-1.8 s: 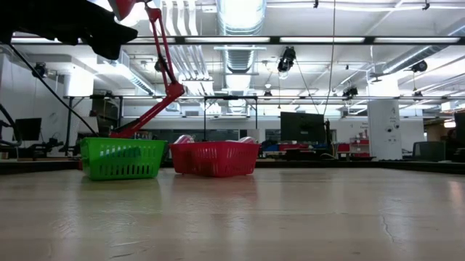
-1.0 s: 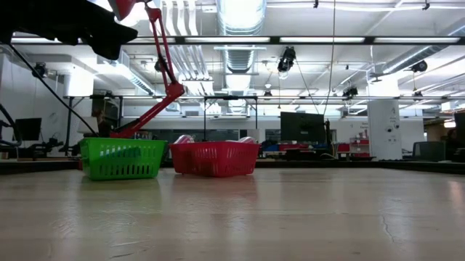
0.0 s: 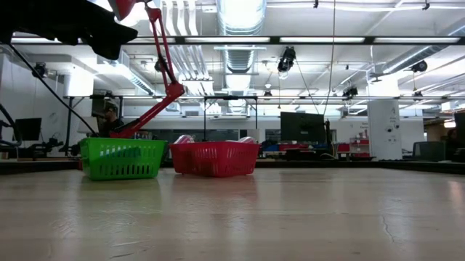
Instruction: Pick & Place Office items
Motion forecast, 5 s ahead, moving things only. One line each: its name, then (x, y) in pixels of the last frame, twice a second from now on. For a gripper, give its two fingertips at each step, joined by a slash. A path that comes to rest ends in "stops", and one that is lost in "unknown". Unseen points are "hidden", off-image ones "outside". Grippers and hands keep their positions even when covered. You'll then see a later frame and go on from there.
small grey and white box: hidden hidden (452, 53) (344, 34) (259, 38) (208, 56) (175, 78) (142, 99) (110, 118) (104, 140) (106, 157)
robot's left gripper: (137, 34)/(113, 19) (137, 34)/(113, 19) (137, 34)/(113, 19) (137, 34)/(113, 19) (137, 34)/(113, 19) (137, 34)/(113, 19) (136, 36)/(113, 21) (136, 39)/(113, 25) (136, 41)/(113, 27) stops
robot's right gripper: outside outside outside (340, 36)/(344, 39) (266, 46)/(270, 48) (206, 75)/(209, 77) (190, 97)/(192, 98) (139, 105)/(143, 106) (112, 125)/(117, 125) (117, 134)/(124, 135) (116, 135)/(126, 136)

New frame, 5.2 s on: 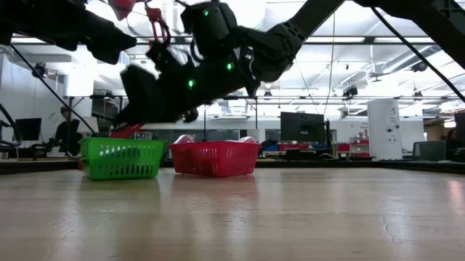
robot's left gripper: (136, 43)/(112, 29) (136, 43)/(112, 29) (136, 43)/(112, 29) (135, 44)/(112, 30) (135, 44)/(112, 30) (135, 44)/(112, 30) (135, 44)/(112, 30) (135, 44)/(112, 30) (135, 44)/(112, 30) (135, 44)/(112, 30) (124, 40)/(95, 23)
robot's right gripper: (117, 123)/(127, 124) (156, 112)/(162, 112) (237, 85)/(239, 87) (311, 91)/(311, 95) (331, 90)/(333, 94) (369, 68)/(370, 71) (400, 21)/(390, 27) (384, 34)/(374, 42) (371, 59)/(365, 64) stops

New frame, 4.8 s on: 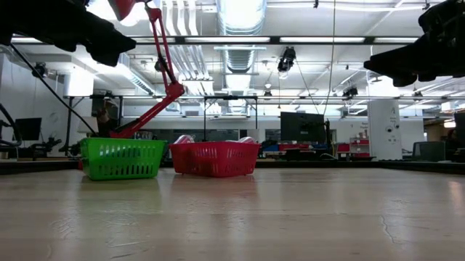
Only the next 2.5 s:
robot's left gripper: (135, 45)/(112, 30) (96, 15)/outside (93, 34)/(60, 19) (96, 50)/(64, 41) stops

